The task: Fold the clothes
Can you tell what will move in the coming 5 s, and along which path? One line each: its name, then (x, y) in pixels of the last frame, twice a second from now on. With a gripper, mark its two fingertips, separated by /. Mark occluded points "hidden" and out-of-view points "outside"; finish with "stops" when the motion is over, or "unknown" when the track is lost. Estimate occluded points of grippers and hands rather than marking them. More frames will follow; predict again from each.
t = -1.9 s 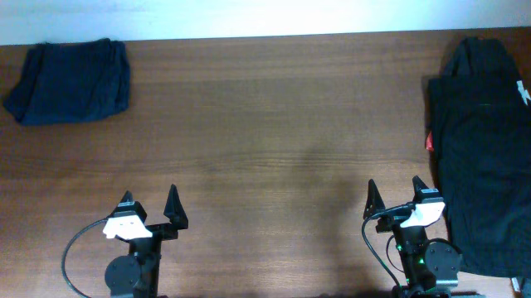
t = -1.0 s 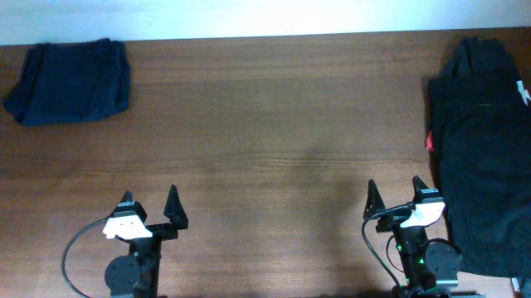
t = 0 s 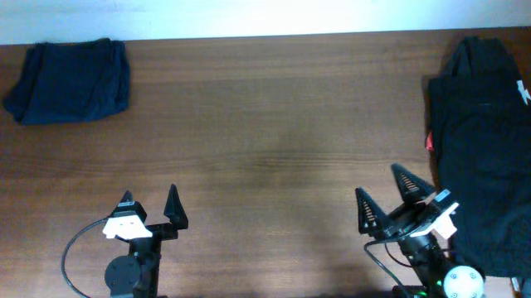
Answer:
black shorts: (485, 174) (485, 174) (485, 174) (485, 174) (430, 147) (313, 151) (286, 159) (264, 166) (294, 168) stops
robot's left gripper: (126, 192)/(169, 185) (126, 192)/(168, 185) (126, 192)/(168, 185) (126, 192)/(168, 185) (126, 192)/(168, 185) (126, 192)/(168, 185) (126, 192)/(168, 185) (126, 192)/(168, 185) (126, 192)/(168, 185) (126, 192)/(169, 185) (155, 175)/(196, 180)
robot's right gripper: (360, 189)/(394, 165) (407, 60)/(457, 58) (432, 93)/(471, 93) (437, 110)/(452, 109) (482, 80)/(482, 80) (194, 126)/(203, 120) (330, 154)/(372, 153) (335, 196)/(343, 197) (373, 149)/(414, 158) (450, 135)/(488, 159) (450, 135)/(488, 158)

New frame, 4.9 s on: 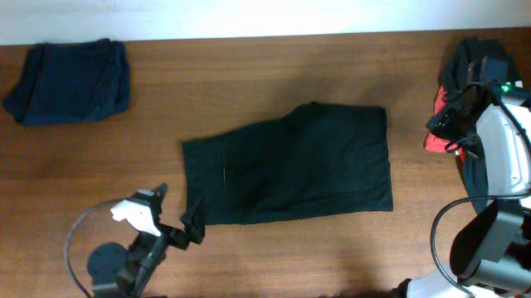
black shorts: (294, 168) (294, 168) (294, 168) (257, 166) (263, 166) (278, 167) (282, 171) (285, 175) (287, 176) (287, 176) (277, 170)
robot's left gripper: (164, 185)/(202, 194) (158, 170)/(198, 162) (185, 177)/(211, 171) (159, 180)/(159, 180) (249, 128)/(249, 128) (285, 153)/(318, 162) (304, 194)/(304, 194) (324, 212)/(324, 212) (314, 125)/(316, 125) (272, 96)/(312, 96) (223, 155)/(251, 151)

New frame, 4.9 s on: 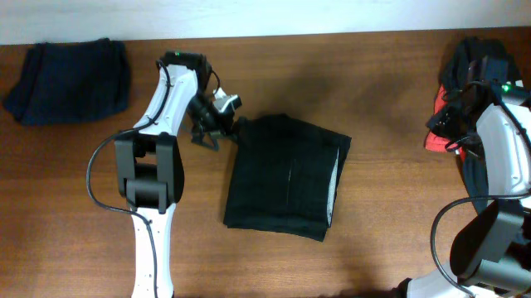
black shorts: (287, 176) (212, 129) (137, 82) (113, 78) (97, 81) (89, 82) (87, 81) (85, 83) (85, 84) (91, 80) (94, 77)
robot's left gripper: (220, 145)/(249, 143) (231, 153)/(231, 153) (104, 69)/(104, 69) (87, 40)/(87, 40) (34, 66)/(60, 51) (29, 125)/(61, 103) (65, 123)/(65, 123) (23, 96)/(26, 94) (66, 126)/(66, 126) (102, 115)/(102, 115) (84, 132)/(84, 132)

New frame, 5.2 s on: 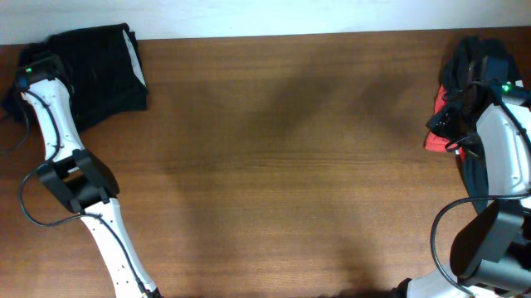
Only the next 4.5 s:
robot's left gripper: (55, 140)/(58, 138) (31, 78)/(74, 46) (117, 281)/(168, 265) (137, 186)/(190, 203) (141, 185)/(184, 186) (137, 190)/(180, 187) stops
robot's right gripper: (450, 134)/(488, 158) (450, 134)/(488, 158) (450, 134)/(489, 157) (450, 134)/(489, 157) (450, 134)/(489, 157) (450, 134)/(489, 157) (477, 132)/(529, 164) (379, 179)/(417, 181) (368, 182)/(412, 176) (368, 182)/(412, 176)

